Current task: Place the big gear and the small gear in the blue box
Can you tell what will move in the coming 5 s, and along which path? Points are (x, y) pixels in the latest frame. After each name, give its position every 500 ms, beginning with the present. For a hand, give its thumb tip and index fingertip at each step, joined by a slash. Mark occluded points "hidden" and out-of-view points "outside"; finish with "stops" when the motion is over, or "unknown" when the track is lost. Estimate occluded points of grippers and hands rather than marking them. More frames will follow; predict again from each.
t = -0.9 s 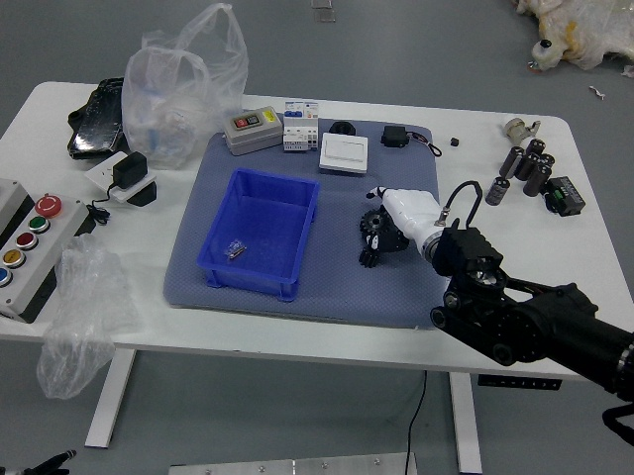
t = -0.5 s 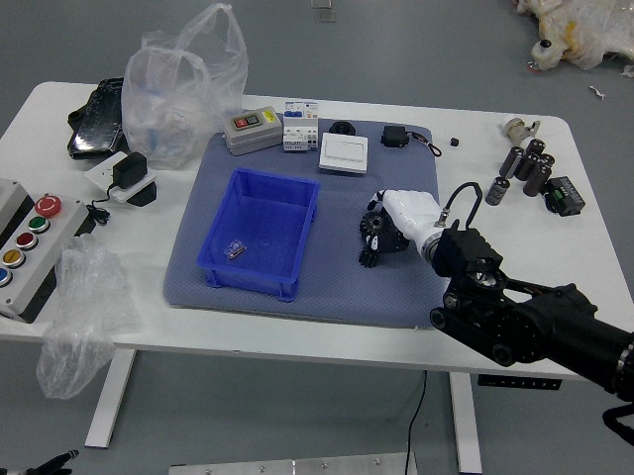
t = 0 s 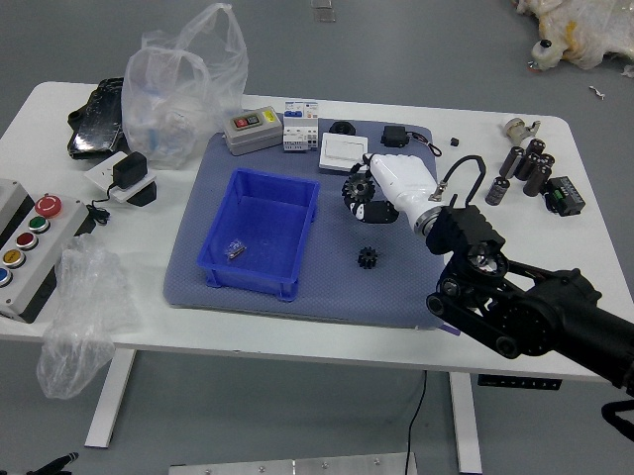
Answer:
big black gear: (359, 189) (286, 208) (272, 239) (272, 246) stops
small black gear: (368, 257) (368, 257) (368, 257) (368, 257) (368, 257) (368, 257) (368, 257) (358, 218) (274, 205) (270, 231) (268, 241)
right robot hand: (354, 203)/(353, 170) (286, 227)/(272, 183) (281, 239)/(261, 180) (332, 217)/(337, 155) (353, 245)/(361, 189) (355, 264)/(363, 213) (364, 266)/(361, 227) (353, 229)/(349, 202) (274, 219)/(263, 189) (266, 234)/(257, 177) (285, 209)/(287, 141)

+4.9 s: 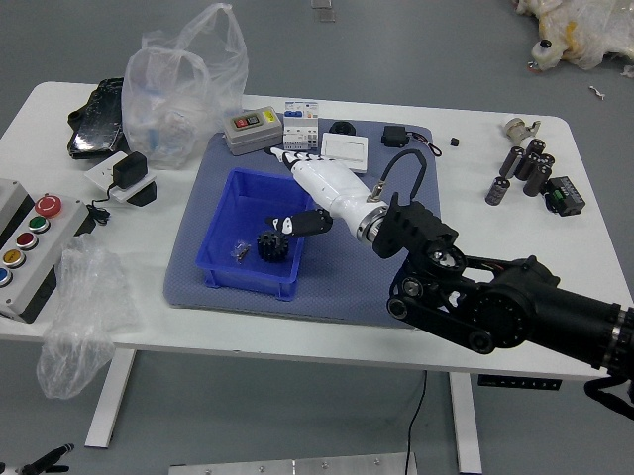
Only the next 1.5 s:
right robot hand: (266, 221)/(266, 149) (361, 163)/(372, 108) (444, 129)/(463, 97) (477, 126)/(498, 105)

